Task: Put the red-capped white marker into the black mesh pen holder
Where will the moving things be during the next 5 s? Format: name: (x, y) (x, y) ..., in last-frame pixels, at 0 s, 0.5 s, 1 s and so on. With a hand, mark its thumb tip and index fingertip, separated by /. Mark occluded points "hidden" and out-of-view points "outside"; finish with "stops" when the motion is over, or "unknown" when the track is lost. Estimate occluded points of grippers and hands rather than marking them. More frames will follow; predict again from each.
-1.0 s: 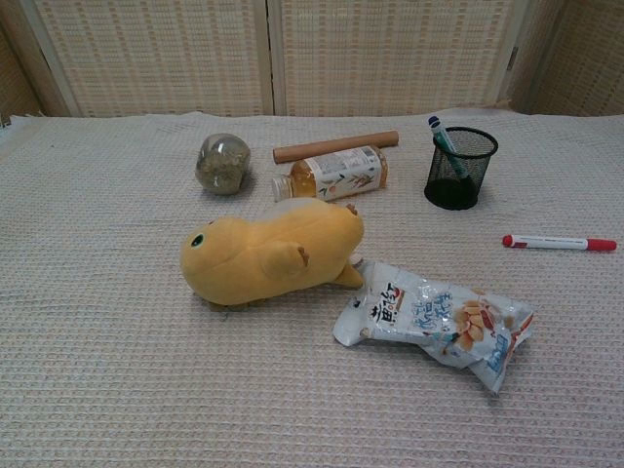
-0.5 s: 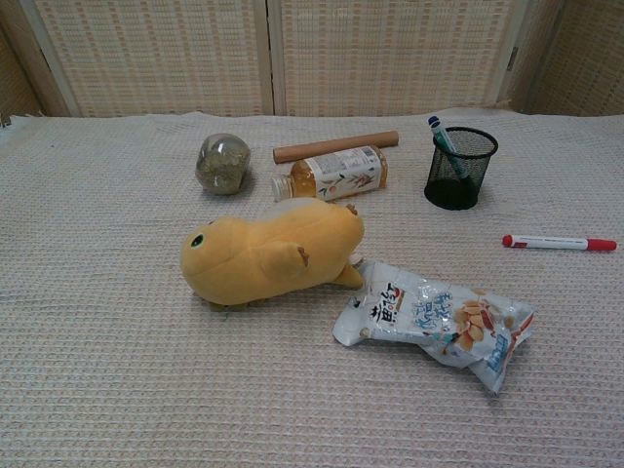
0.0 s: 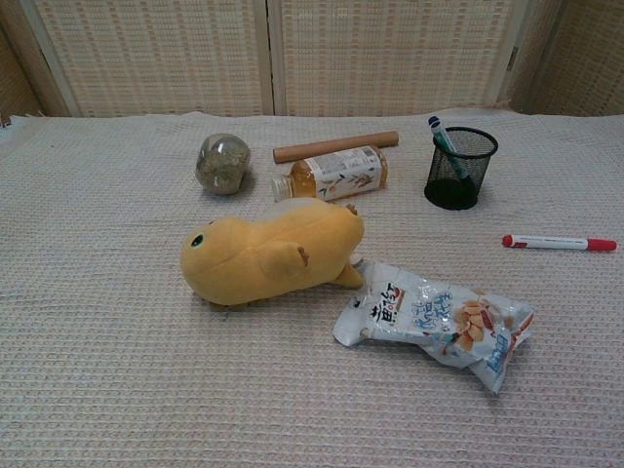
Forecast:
red-capped white marker: (560, 243) (560, 243) (559, 243) (557, 243) (557, 242) (557, 242) (558, 243) (559, 243) (548, 237) (512, 179) (467, 71)
five-fingered robot hand: outside outside (554, 240)/(529, 216) (517, 246)/(496, 224) (518, 241)/(506, 226) (524, 245)/(512, 231) (520, 246)/(514, 233) (524, 248)/(519, 235) (517, 239)/(513, 225) (485, 178)/(480, 161) (453, 47)/(457, 27)

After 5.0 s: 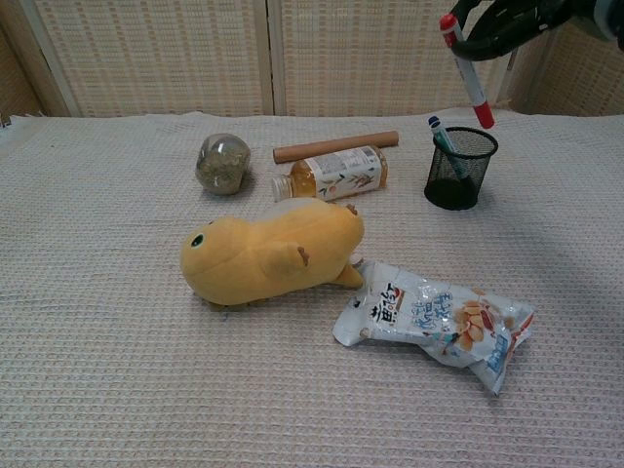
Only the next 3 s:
red-capped white marker: (467, 71) (504, 47) (478, 83) (467, 124) (460, 153) stops
five-fingered robot hand: (453, 47)/(457, 27) (494, 22)/(497, 11) (468, 64)/(471, 45) (459, 94)/(455, 76) (461, 97)/(448, 77) (476, 81)/(459, 54) outside

